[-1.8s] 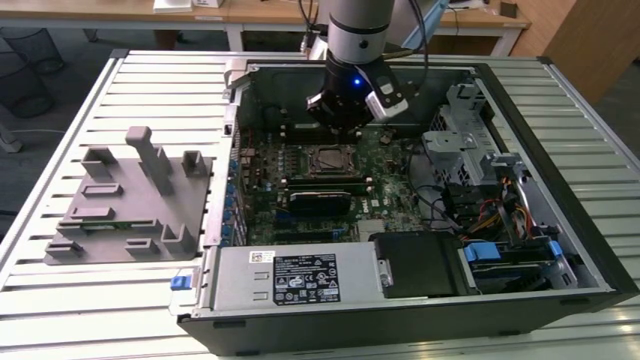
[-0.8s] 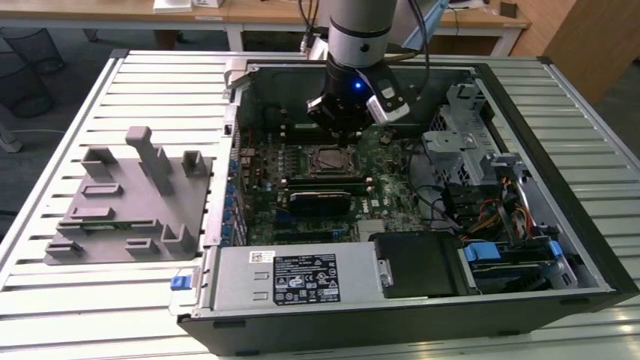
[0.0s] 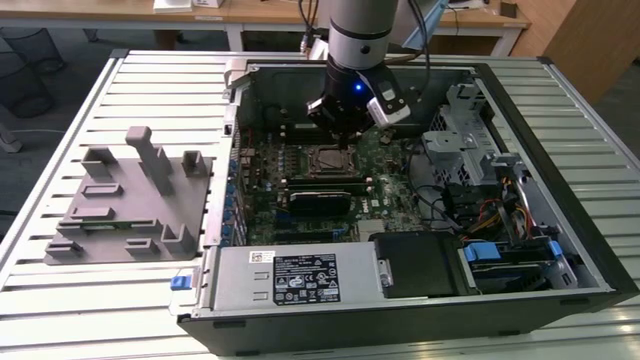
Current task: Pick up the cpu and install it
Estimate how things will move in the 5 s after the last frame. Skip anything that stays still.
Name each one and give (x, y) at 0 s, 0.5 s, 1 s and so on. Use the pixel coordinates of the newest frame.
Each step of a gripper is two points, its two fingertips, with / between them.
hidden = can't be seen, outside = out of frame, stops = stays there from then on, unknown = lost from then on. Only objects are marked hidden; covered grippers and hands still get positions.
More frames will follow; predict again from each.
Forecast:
gripper: (341, 151)/(340, 151) (341, 151)/(340, 151) (341, 153)/(340, 153) (340, 157)/(339, 157) (340, 162)/(340, 162) (337, 164)/(337, 164) (335, 167)/(335, 167) (330, 169)/(329, 169) (325, 172)/(324, 172) (324, 175)/(324, 175) (323, 178)/(323, 178)

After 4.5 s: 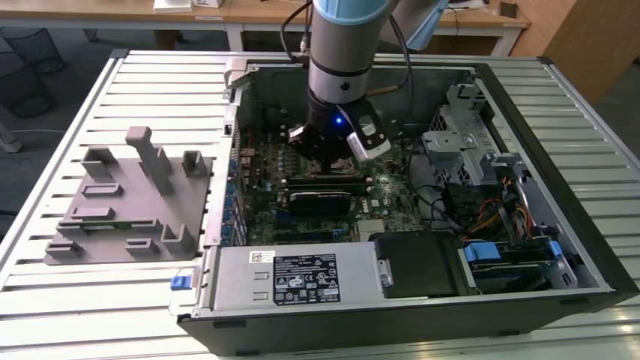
gripper: (324, 175)/(324, 175) (323, 178)/(323, 178) (321, 177)/(321, 177) (320, 177)/(320, 177) (319, 179)/(318, 179) (317, 179)/(317, 179) (315, 179)/(315, 179) (313, 180)/(313, 180) (311, 179)/(310, 179) stops

